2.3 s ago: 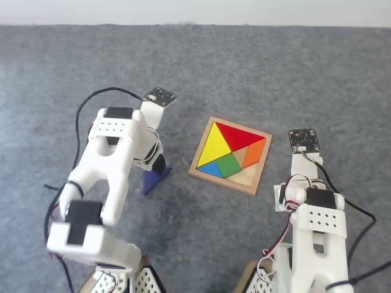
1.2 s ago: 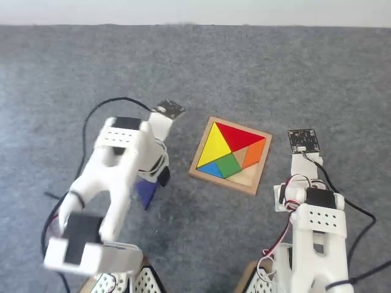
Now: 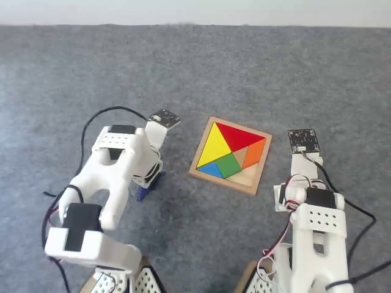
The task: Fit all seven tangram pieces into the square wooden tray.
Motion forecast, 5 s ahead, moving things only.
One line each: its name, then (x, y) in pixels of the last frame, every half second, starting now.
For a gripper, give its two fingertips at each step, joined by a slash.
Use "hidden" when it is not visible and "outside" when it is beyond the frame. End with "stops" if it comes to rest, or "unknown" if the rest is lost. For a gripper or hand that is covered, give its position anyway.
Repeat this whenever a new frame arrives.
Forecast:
purple triangle tangram piece: (147, 182) hidden hidden hidden (246, 168) (249, 172) (250, 175) stops
left gripper: (139, 178)/(152, 188) (171, 172)/(183, 183) (203, 167)/(214, 178) (230, 163)/(240, 174) (236, 163)/(246, 174) (238, 167)/(247, 178) stops
right gripper: (297, 183)/(286, 184) (305, 184)/(294, 184) (314, 185)/(303, 184) (321, 186)/(310, 184) (321, 186)/(310, 184) (321, 186)/(310, 184) (321, 185)/(310, 184) (325, 186)/(314, 184) stops

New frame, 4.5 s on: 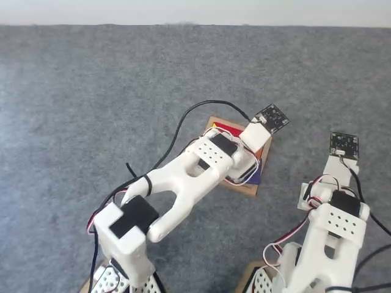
purple triangle tangram piece: (250, 175) (251, 176) (252, 177) hidden hidden hidden hidden hidden hidden (241, 176) (241, 176)
left gripper: (239, 168)/(250, 178) (240, 168)/(250, 178) (240, 168)/(250, 179) (247, 173)/(259, 184) (248, 174)/(260, 186) (245, 170)/(258, 181) (246, 168)/(259, 179) (244, 170)/(257, 180) (236, 170)/(247, 181) (208, 146)/(224, 155) (175, 153)/(200, 155)

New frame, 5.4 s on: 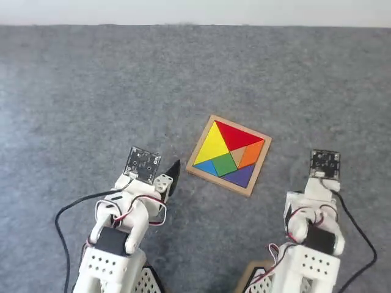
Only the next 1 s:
left gripper: (147, 164)/(180, 159) (127, 177)/(154, 186) (123, 178)/(150, 186)

